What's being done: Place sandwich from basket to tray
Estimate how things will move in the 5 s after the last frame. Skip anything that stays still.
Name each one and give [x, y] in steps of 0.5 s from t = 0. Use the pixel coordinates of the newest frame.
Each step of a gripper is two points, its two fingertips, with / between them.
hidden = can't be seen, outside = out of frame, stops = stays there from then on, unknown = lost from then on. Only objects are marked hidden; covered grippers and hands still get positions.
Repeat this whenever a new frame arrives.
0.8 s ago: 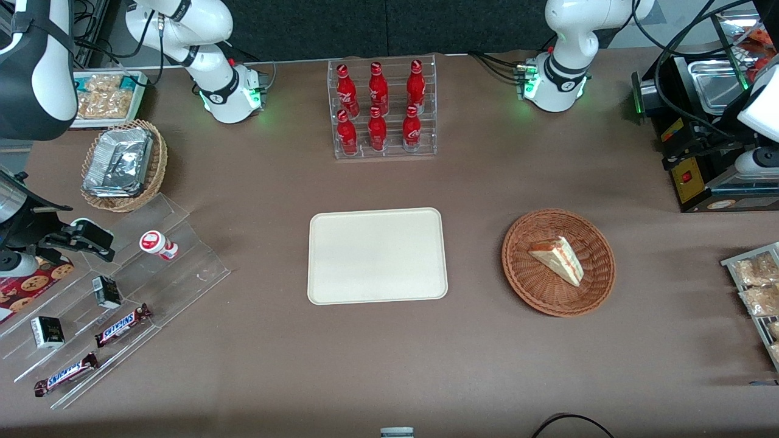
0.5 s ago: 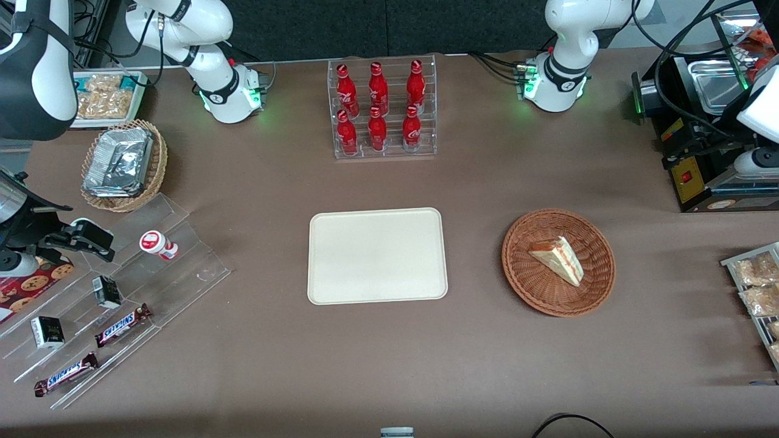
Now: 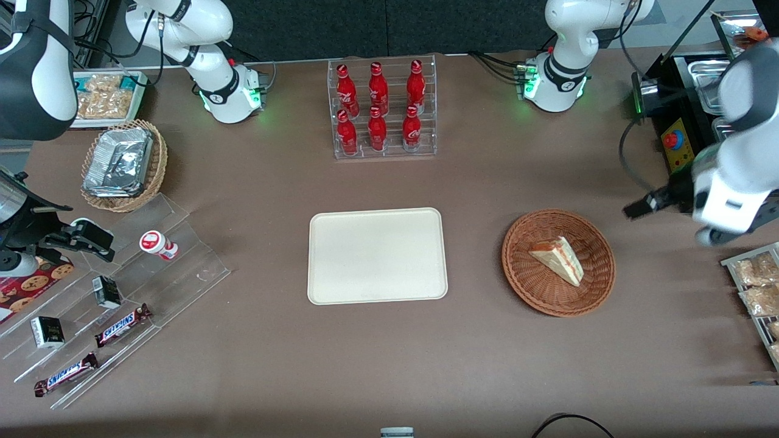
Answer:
triangular sandwich: [559, 259] [559, 259] [559, 259] [559, 259] [556, 261] [498, 260] [401, 258] [384, 253] stops
gripper: [628, 212]/[665, 194] [592, 259]/[615, 233] [562, 270]/[579, 244] [552, 266]/[564, 248] [557, 264]/[561, 258] [509, 254]/[514, 251] [399, 245]/[405, 245] [379, 243]/[384, 243] [375, 248]/[389, 247] [373, 257]/[407, 249] [461, 258]/[500, 248]

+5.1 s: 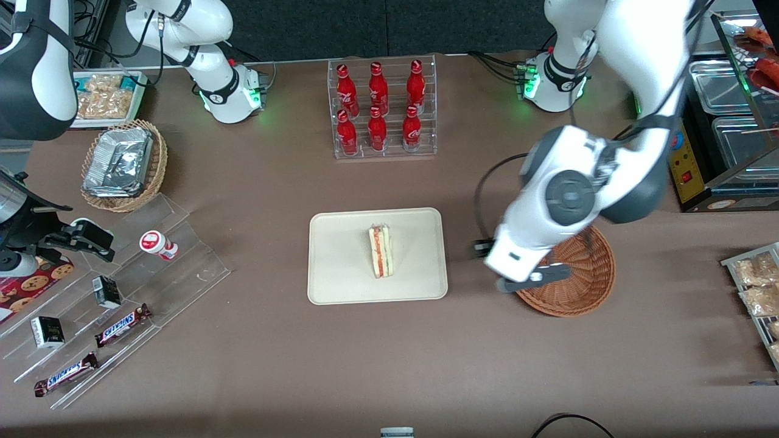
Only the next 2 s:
gripper: [476, 256]/[514, 247] [573, 231]/[612, 226] [645, 179]/[692, 174] [663, 158]/[714, 153] [644, 164]/[695, 161]

